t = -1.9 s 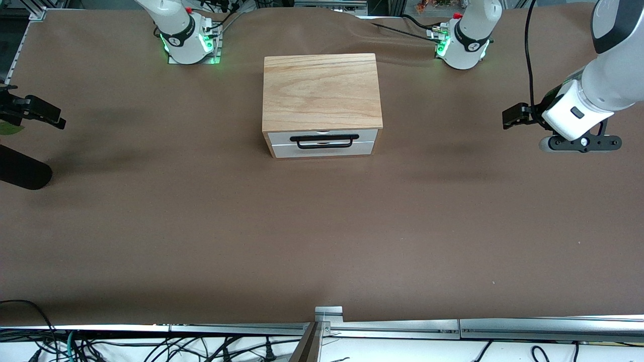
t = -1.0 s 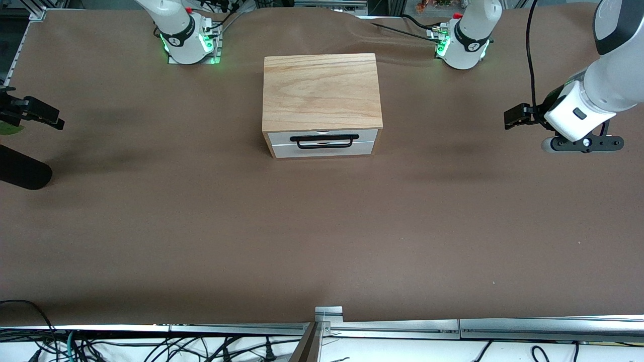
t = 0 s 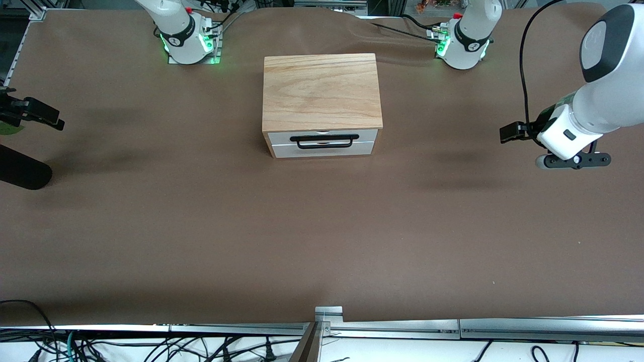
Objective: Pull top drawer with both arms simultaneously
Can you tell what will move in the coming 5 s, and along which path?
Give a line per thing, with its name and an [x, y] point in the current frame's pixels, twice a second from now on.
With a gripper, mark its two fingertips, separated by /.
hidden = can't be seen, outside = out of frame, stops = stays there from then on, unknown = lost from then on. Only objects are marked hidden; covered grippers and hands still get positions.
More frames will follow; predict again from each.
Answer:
robot's left gripper: [502, 138]/[538, 137] [496, 143]/[531, 142] [500, 133]/[535, 132] [501, 128]/[536, 127] [484, 147]/[515, 146] [444, 155]/[467, 156] [403, 156]/[416, 162] [377, 151]/[380, 161] [360, 146]/[360, 158] [346, 137]/[347, 149] [345, 138]/[345, 148]
robot's right gripper: [21, 123]/[61, 127] [21, 123]/[61, 127] [23, 121]/[63, 124] [35, 126]/[73, 129] [96, 139]/[124, 138] [158, 156]/[174, 153] [198, 167]/[201, 161] [220, 168]/[217, 158] [265, 169]/[262, 156] [292, 168]/[290, 156] [305, 161]/[304, 148]

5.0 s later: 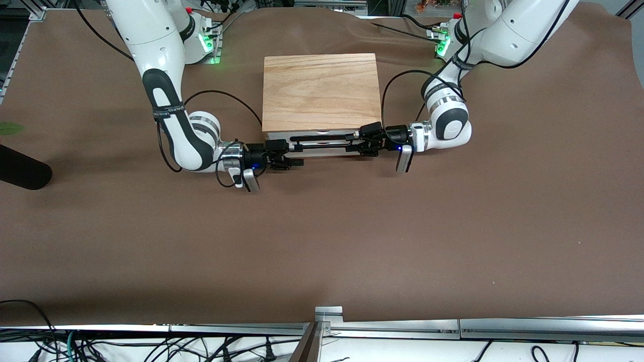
white top drawer with black handle: [323, 136] [323, 136] [323, 136] [323, 136] [323, 136] [323, 136] [323, 138] [323, 140] [323, 143] [324, 148] [324, 152]
robot's left gripper: [345, 138]/[345, 148] [344, 143]/[344, 146] [344, 143]/[344, 146] [344, 144]/[344, 146] [344, 143]/[344, 146] [344, 144]/[344, 146] [344, 145]/[344, 147] [345, 147]/[345, 150] [345, 154]/[346, 156] [346, 162]/[346, 164] [347, 168]/[347, 170]
robot's right gripper: [305, 161]/[304, 148] [304, 156]/[304, 143] [306, 152]/[306, 141] [309, 144]/[308, 137] [309, 142]/[308, 138] [309, 143]/[309, 139] [307, 149]/[307, 146] [307, 151]/[307, 148] [308, 158]/[308, 155] [308, 166]/[308, 163] [308, 172]/[308, 170]

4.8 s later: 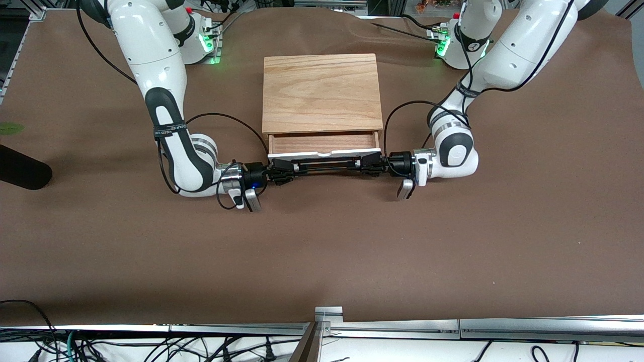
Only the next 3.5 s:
robot's left gripper: [347, 166]/[347, 168] [348, 170]/[347, 171] [381, 208]/[381, 208] [387, 209]/[387, 209] [410, 192]/[414, 194] [452, 155]/[470, 160] [495, 127]/[524, 135] [531, 125]/[569, 133]
robot's right gripper: [308, 170]/[308, 167] [308, 174]/[308, 172] [291, 196]/[291, 195] [284, 203]/[284, 200] [248, 209]/[253, 200] [196, 214]/[213, 206] [149, 205]/[177, 200] [75, 181]/[114, 177]

